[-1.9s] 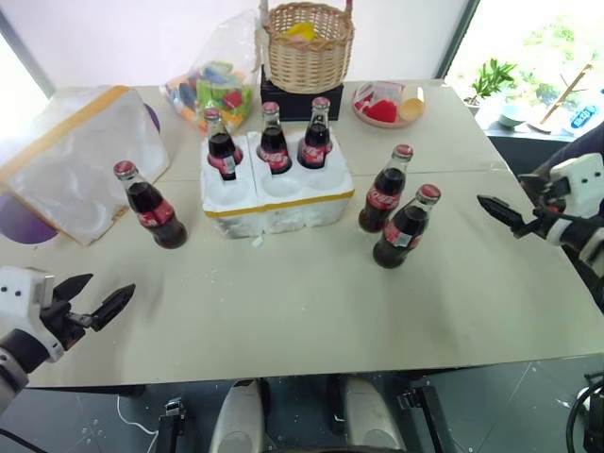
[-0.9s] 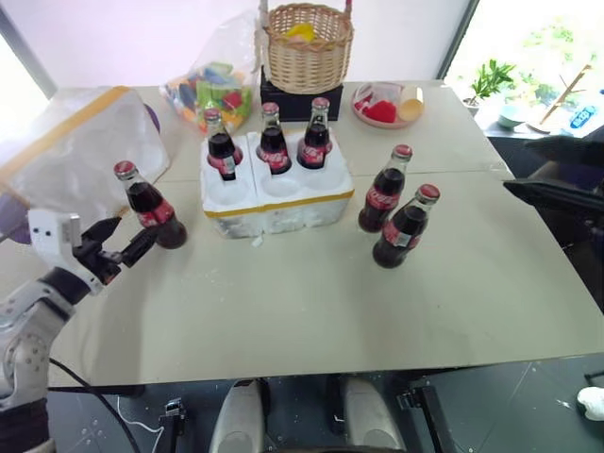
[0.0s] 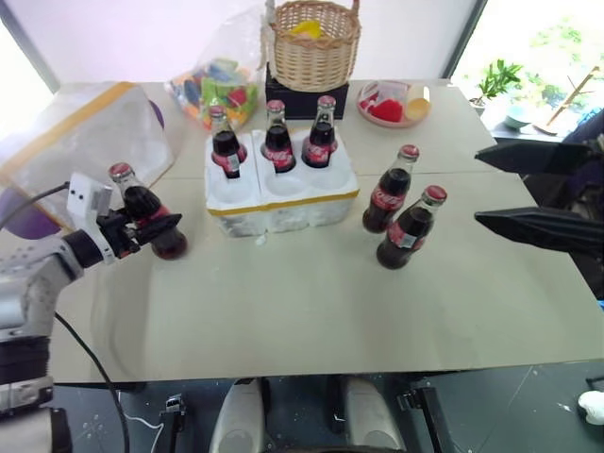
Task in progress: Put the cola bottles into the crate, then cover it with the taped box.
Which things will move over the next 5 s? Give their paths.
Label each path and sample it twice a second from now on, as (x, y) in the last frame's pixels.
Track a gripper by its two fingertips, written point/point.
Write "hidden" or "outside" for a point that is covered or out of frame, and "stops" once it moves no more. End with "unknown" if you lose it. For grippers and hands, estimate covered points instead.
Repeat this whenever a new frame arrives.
glass cola bottle: (151, 215) (198, 127) (209, 145) (220, 162) (228, 176) stops
glass cola bottle: (405, 230) (405, 230) (405, 230) (405, 230) (405, 230) (412, 232) (386, 213) (309, 150) (278, 159) (279, 169) (280, 170)
left gripper: (154, 201)/(182, 215) (205, 123)/(234, 135) (217, 154)/(238, 177) (229, 186)/(242, 219) (247, 214)/(257, 254) (263, 196)/(278, 235) (248, 195)/(265, 232) (207, 180)/(231, 213) (197, 167)/(225, 202) (208, 163)/(233, 198) (220, 162)/(243, 196)
right gripper: (474, 156)/(474, 216) (447, 180)/(435, 232) (445, 201)/(427, 243) (443, 221)/(418, 254) (438, 231)/(407, 254) (419, 226)/(384, 238) (376, 208)/(346, 234) (305, 151)/(278, 168) (287, 153)/(259, 179) (352, 206)/(323, 228) (415, 205)/(381, 218)

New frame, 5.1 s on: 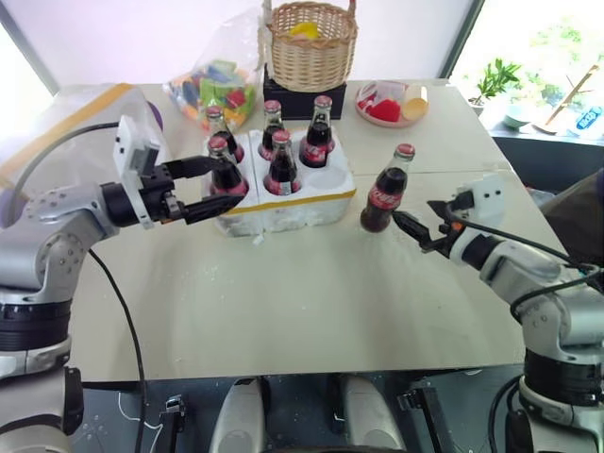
glass cola bottle: (385, 193) (391, 191) (415, 78) (368, 109) (339, 145) (328, 164) stops
white foam box with yellow tape: (82, 162) (82, 162) (82, 162) (82, 162) (82, 162) (82, 162) (82, 162) (81, 151) (81, 116) (192, 48) (258, 103)
left gripper: (222, 162)/(244, 196) (216, 161)/(240, 196) (205, 164)/(232, 199) (152, 167)/(181, 203) (87, 172)/(118, 208) (0, 183)/(23, 211) (0, 191)/(23, 213) (40, 189)/(53, 208) (40, 166)/(52, 180) (109, 83)/(118, 99) (165, 102)/(170, 114)
right gripper: (427, 202)/(392, 213) (394, 183)/(365, 197) (399, 83)/(371, 96) (382, 98)/(355, 118) (390, 116)/(364, 142) (403, 130)/(383, 166) (400, 127)/(384, 170) (424, 136)/(407, 187) (429, 141)/(409, 190) (435, 150)/(411, 191) (438, 149)/(411, 185)

